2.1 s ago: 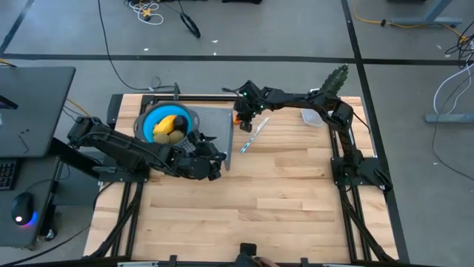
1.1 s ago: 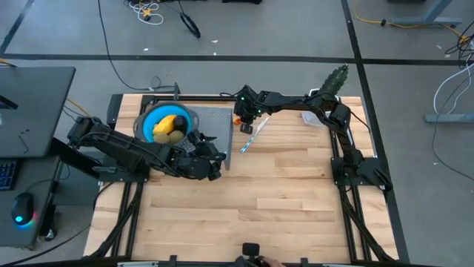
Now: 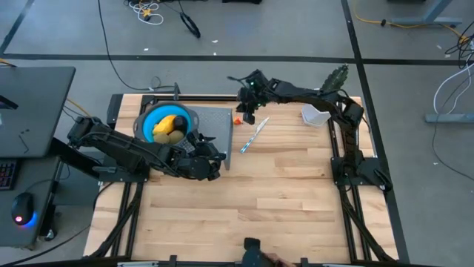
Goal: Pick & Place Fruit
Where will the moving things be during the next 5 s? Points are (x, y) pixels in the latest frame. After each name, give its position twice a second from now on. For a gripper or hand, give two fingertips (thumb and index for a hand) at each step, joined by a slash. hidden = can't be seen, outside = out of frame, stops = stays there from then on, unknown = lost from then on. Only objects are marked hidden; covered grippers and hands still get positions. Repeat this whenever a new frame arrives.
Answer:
small orange fruit: (237, 121) (237, 121) (237, 121) (237, 121) (237, 121) (237, 121) hidden hidden (219, 127) (220, 133) (221, 142)
human hand: (269, 262)/(263, 254) (273, 262)/(268, 254) (266, 261)/(262, 251) (261, 260)/(259, 251) (259, 260)/(257, 251) (258, 262)/(255, 253) (264, 264)/(260, 257) outside outside outside outside
robot's left gripper: (215, 138)/(224, 155) (215, 137)/(224, 153) (213, 131)/(223, 147) (213, 131)/(223, 147) (214, 137)/(224, 153) (214, 139)/(224, 155) (214, 141)/(224, 157) (211, 135)/(222, 151) (199, 132)/(213, 147) (203, 133)/(213, 147) (215, 138)/(223, 152)
robot's right gripper: (237, 112)/(237, 109) (239, 114)/(240, 108) (236, 122)/(239, 113) (237, 122)/(240, 113) (235, 124)/(237, 115) (236, 123)/(237, 117) (242, 121)/(243, 116) (240, 106)/(241, 100) (221, 120)/(220, 114) (220, 139)/(218, 133) (222, 145)/(220, 139)

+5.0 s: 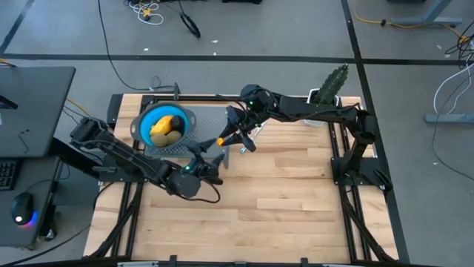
small orange fruit: (221, 142) (222, 147) (224, 152) (225, 154) (226, 156) (226, 156) (226, 156) (218, 151) (194, 130) (170, 112) hidden
robot's left gripper: (215, 138)/(223, 152) (226, 144)/(232, 160) (228, 148)/(232, 162) (227, 148)/(231, 158) (227, 148)/(231, 158) (228, 149)/(230, 156) (226, 147)/(229, 154) (223, 146)/(226, 153) (196, 125)/(201, 132) (169, 109)/(176, 114) (166, 108)/(175, 114)
robot's right gripper: (222, 145)/(220, 139) (225, 152)/(222, 146) (226, 153)/(223, 147) (228, 155)/(224, 150) (229, 158)/(225, 153) (228, 158)/(224, 153) (226, 153)/(222, 147) (235, 141)/(229, 132) (242, 149)/(236, 140) (241, 159)/(235, 149) (240, 170)/(234, 160)

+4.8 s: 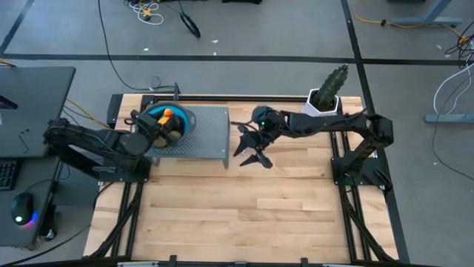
small orange fruit: (168, 113) hidden (170, 130) hidden hidden (169, 125) (169, 122) (170, 120) stops
gray perforated stand: (187, 133) (187, 133) (187, 133) (187, 133) (187, 133) (185, 128) (184, 123) (186, 120) stops
robot's left gripper: (167, 109)/(174, 113) (165, 107)/(178, 115) (186, 118)/(196, 130) (191, 121)/(199, 132) (195, 125)/(198, 130) (196, 127)/(199, 131) stops
robot's right gripper: (240, 165)/(234, 156) (237, 170)/(232, 160) (233, 179)/(228, 169) (223, 171)/(222, 167) (219, 167)/(218, 163) (221, 157)/(221, 153) (224, 141)/(224, 137) (224, 136)/(224, 132) (223, 135)/(223, 131) (222, 137)/(222, 133) (222, 143)/(222, 139)

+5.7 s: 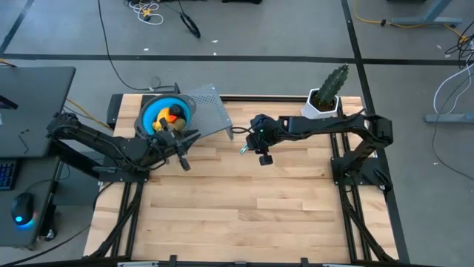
robot's left gripper: (199, 130)/(201, 134) (199, 130)/(201, 134) (202, 141)/(204, 145) (206, 154)/(207, 158) (199, 165)/(200, 169) (208, 155)/(209, 159) (225, 153)/(227, 157) (223, 161)/(224, 165) (220, 174)/(221, 178) (230, 170)/(231, 173) (238, 158)/(238, 162)
robot's right gripper: (248, 150)/(248, 146) (249, 148)/(249, 144) (258, 164)/(259, 160) (255, 169)/(257, 166) (247, 160)/(248, 156) (242, 153)/(243, 150) (249, 151)/(250, 147) (248, 149)/(249, 145) (243, 154)/(245, 151) (253, 161)/(255, 158) (260, 152)/(262, 148)

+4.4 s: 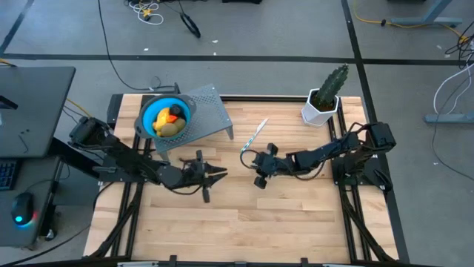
robot's left gripper: (226, 171)/(227, 175) (237, 160)/(238, 164) (238, 154)/(239, 157) (254, 150)/(255, 153) (255, 137)/(262, 145) (252, 136)/(258, 142) (251, 138)/(257, 143) (249, 139)/(254, 143) (241, 140)/(248, 145) (243, 146)/(249, 152) (245, 149)/(248, 152)
robot's right gripper: (250, 167)/(252, 163) (260, 153)/(262, 150) (265, 149)/(266, 145) (279, 141)/(280, 137) (288, 139)/(289, 134) stops

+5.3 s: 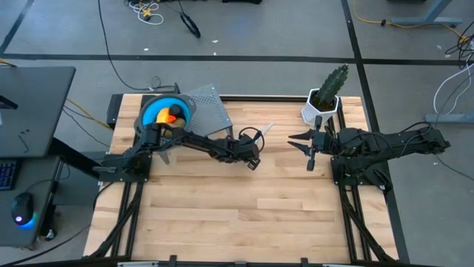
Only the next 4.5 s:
knife with blue patterned handle: (258, 137) (267, 138) (264, 121) (237, 103) (216, 109) (207, 105) (204, 106) stops
robot's left gripper: (247, 151)/(248, 152) (256, 154)/(258, 156) (250, 137)/(253, 139) (229, 126)/(232, 126) (214, 122)/(217, 122) (210, 123)/(213, 123) (207, 121)/(211, 120) (206, 122)/(212, 120) (209, 121)/(217, 119) (230, 126)/(239, 129)
robot's right gripper: (287, 142)/(288, 137) (288, 142)/(289, 137) (295, 134)/(296, 130) (297, 131)/(299, 126) (297, 133)/(298, 128) (300, 156)/(298, 151) (300, 159)/(299, 154) stops

